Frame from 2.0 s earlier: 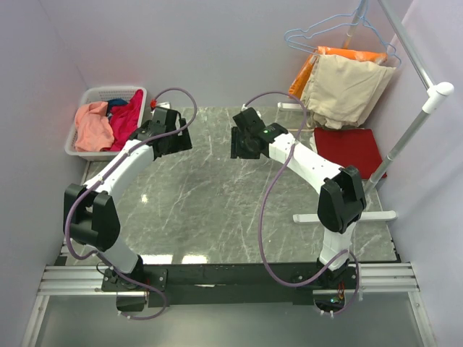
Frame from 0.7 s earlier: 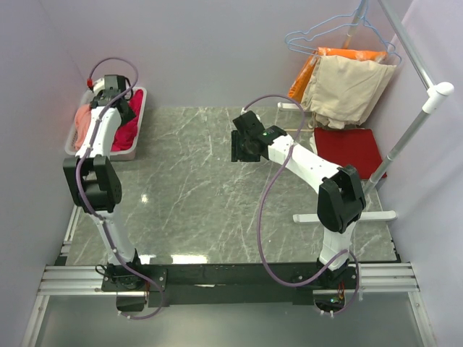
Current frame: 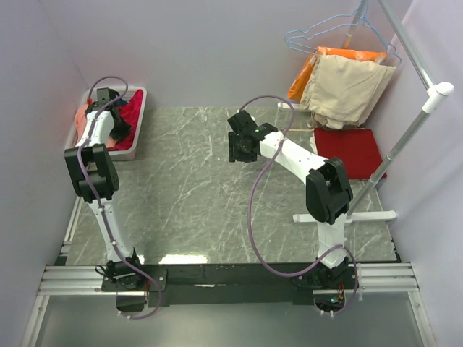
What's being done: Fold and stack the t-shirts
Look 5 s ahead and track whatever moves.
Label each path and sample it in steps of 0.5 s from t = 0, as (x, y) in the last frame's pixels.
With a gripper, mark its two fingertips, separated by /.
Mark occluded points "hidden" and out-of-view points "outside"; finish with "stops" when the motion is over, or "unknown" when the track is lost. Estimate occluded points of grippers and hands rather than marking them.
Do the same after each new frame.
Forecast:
crimson t-shirt: (124, 121) (124, 121) (130, 106) (200, 137) (257, 165) (232, 165) (227, 166) (223, 166) (221, 153) (223, 116) (234, 145)
robot's left gripper: (126, 139)/(127, 138) (124, 126)/(124, 126) (131, 76)/(131, 76) (219, 89)/(219, 89) (232, 126)/(232, 126) (193, 130)/(193, 130) (191, 134)/(191, 134) (185, 133)/(185, 133) (175, 126)/(175, 126) (147, 103)/(147, 103) (166, 139)/(167, 138)
robot's right gripper: (233, 161)/(244, 160) (232, 159)/(242, 159) (241, 152)/(251, 153) (275, 137)/(285, 141) (280, 138)/(290, 143) (268, 154)/(283, 157) (260, 169)/(273, 171) (255, 167)/(259, 167) (267, 151)/(267, 151) (301, 96)/(301, 96) (292, 116)/(292, 116)

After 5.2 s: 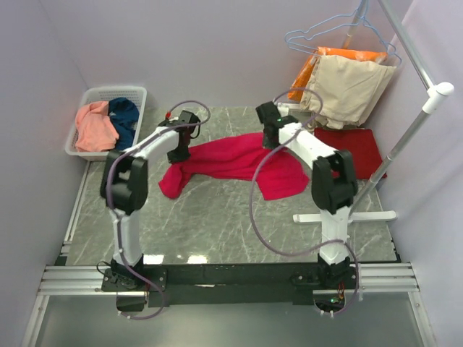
crimson t-shirt: (240, 162) (242, 161) (246, 159) (246, 159) (245, 157) (236, 144) (234, 133) (241, 159) (241, 158) (239, 153) (239, 153)
robot's left gripper: (172, 162)/(178, 161) (151, 142)/(171, 135) (159, 171)/(177, 166) (172, 186)/(184, 182) (173, 179)/(173, 179) (144, 129)/(144, 129) (129, 127)/(129, 127) (154, 141)/(154, 141) (151, 140)/(163, 135) (148, 152)/(165, 145) (158, 183)/(172, 175)
robot's right gripper: (273, 147)/(273, 147) (285, 133)/(285, 133) (289, 140)/(289, 140) (288, 140)/(288, 140) (288, 141)/(288, 141) (302, 124)/(302, 124) (316, 113)/(316, 113) (294, 128)/(294, 128) (286, 128)/(286, 128) (286, 126)/(293, 129) (288, 139)/(295, 142)

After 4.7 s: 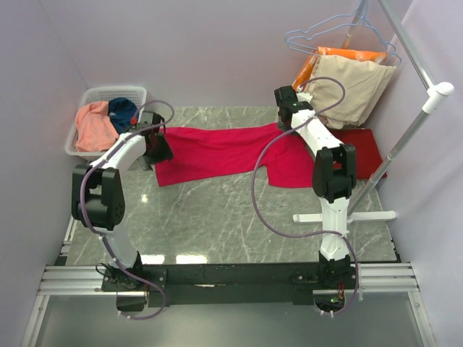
crimson t-shirt: (239, 153) (239, 153) (240, 153) (241, 152) (236, 152) (234, 153) (229, 153) (223, 153) (219, 152) (220, 139) (228, 135)
robot's left gripper: (153, 169)/(169, 161) (159, 184)/(172, 177) (163, 184)/(166, 182) (154, 170)/(154, 170) (142, 156)/(142, 156) (142, 157)/(142, 157) (139, 159)/(139, 159) (126, 154)/(126, 154) (122, 150)/(122, 150) (129, 128)/(129, 128) (121, 82)/(121, 82)
robot's right gripper: (287, 130)/(293, 133) (289, 143)/(295, 145) (290, 144)/(295, 146) (302, 164)/(308, 167) (301, 182)/(310, 186) (297, 189)/(303, 192) (290, 187)/(301, 191) (286, 186)/(286, 186) (288, 178)/(288, 178) (320, 111)/(320, 111) (349, 93)/(349, 93)

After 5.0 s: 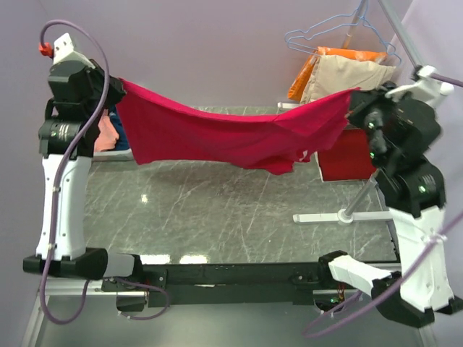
crimson t-shirt: (229, 134) (242, 152) (210, 179) (244, 128) (235, 127) (224, 161) (213, 196) (227, 172) (224, 175) (224, 177) (224, 180)
robot's left gripper: (120, 81)/(120, 81) (85, 92)/(85, 92) (114, 77)/(114, 77) (120, 78)/(120, 78) (84, 89)/(84, 89) (93, 72)/(93, 72) (155, 131)/(155, 131) (163, 126)/(163, 126) (150, 120)/(150, 120) (150, 126)/(150, 126) (147, 134)/(147, 134)
robot's right gripper: (356, 90)/(356, 90) (408, 105)/(408, 105) (335, 67)/(335, 67) (343, 69)/(343, 69) (390, 90)/(390, 90) (370, 62)/(370, 62) (289, 119)/(289, 119) (294, 94)/(294, 94) (300, 119)/(300, 119) (309, 127)/(309, 127) (307, 141)/(307, 141)

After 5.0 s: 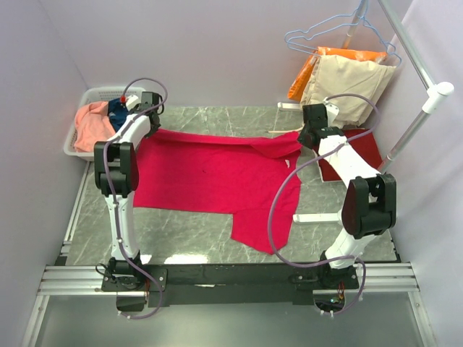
crimson t-shirt: (224, 180) (224, 181) (224, 183) (224, 183) (224, 183) (225, 184) (226, 185) (240, 186) stops
robot's left gripper: (147, 134)/(147, 134) (143, 140)/(143, 140) (140, 155)/(155, 143) (145, 149)/(163, 137) (155, 150)/(175, 142) (156, 151)/(176, 143) (156, 155)/(177, 148) (154, 152)/(175, 144) (164, 159)/(175, 153) (163, 155)/(173, 150) (165, 150)/(168, 149)
robot's right gripper: (307, 141)/(307, 141) (306, 148)/(306, 148) (303, 151)/(303, 151) (296, 152)/(302, 155) (272, 161)/(278, 163) (264, 167)/(269, 168) (271, 182)/(274, 183) (290, 187)/(293, 188) (289, 183)/(292, 184) (288, 179)/(290, 179) (288, 178)/(289, 178)

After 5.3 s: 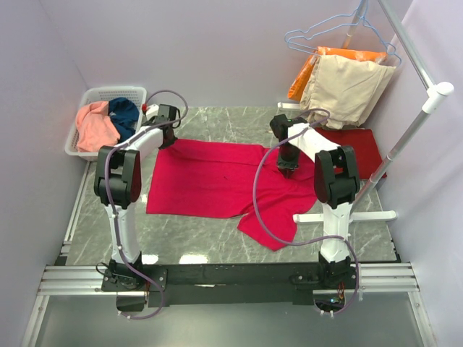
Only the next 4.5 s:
crimson t-shirt: (240, 186) (239, 186) (238, 187) (238, 187) (238, 187) (236, 186) (234, 181) (232, 178) stops
robot's left gripper: (165, 145)/(166, 144) (162, 147)/(162, 147) (152, 163)/(163, 158) (152, 154)/(167, 146) (170, 157)/(185, 150) (169, 154)/(184, 148) (163, 148)/(177, 141) (161, 143)/(177, 136) (160, 129)/(180, 121) (162, 140)/(182, 133)
robot's right gripper: (287, 177)/(288, 177) (286, 175)/(286, 175) (286, 176)/(286, 176) (286, 175)/(286, 175) (281, 162)/(285, 163) (278, 169)/(286, 170) (268, 158)/(275, 159) (276, 150)/(283, 151) (280, 165)/(292, 167) (281, 160)/(291, 164)

